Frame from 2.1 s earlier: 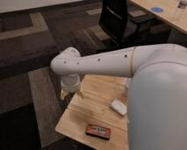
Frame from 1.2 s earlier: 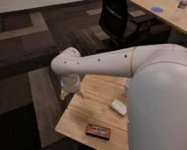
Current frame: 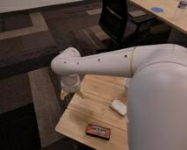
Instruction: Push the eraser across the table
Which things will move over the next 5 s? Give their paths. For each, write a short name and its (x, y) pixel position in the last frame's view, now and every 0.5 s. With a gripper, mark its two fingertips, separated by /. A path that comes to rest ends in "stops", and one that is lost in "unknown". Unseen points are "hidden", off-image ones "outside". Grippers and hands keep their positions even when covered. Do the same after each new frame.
robot's right gripper: (64, 99)/(83, 97) (64, 99)/(83, 97) (64, 99)/(83, 97) (64, 99)/(83, 97) (64, 99)/(83, 97) (65, 99)/(83, 97) (72, 101)/(91, 100) (89, 110)/(108, 109) (90, 111)/(110, 110) (98, 115)/(117, 113) (108, 122)/(127, 120)

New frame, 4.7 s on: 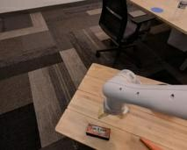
red and black eraser: (98, 132) (98, 132) (98, 132) (98, 132) (98, 132) (96, 131) (83, 129) (75, 128) stops
robot's right gripper: (101, 117)/(121, 115) (111, 126)/(129, 124) (114, 131)/(133, 129) (117, 132)/(136, 131) (112, 134)/(131, 131) (110, 135)/(129, 131) (93, 128)/(110, 121) (86, 123)/(103, 114) (88, 123)/(105, 114) (89, 126)/(106, 117) (92, 128)/(109, 119)

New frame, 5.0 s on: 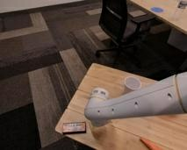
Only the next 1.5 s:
red and black eraser: (74, 128) (66, 128) (60, 134) (55, 143)
robot's right gripper: (92, 128)/(109, 119) (83, 128)/(97, 117) (54, 125)/(66, 109) (56, 123)/(69, 108)

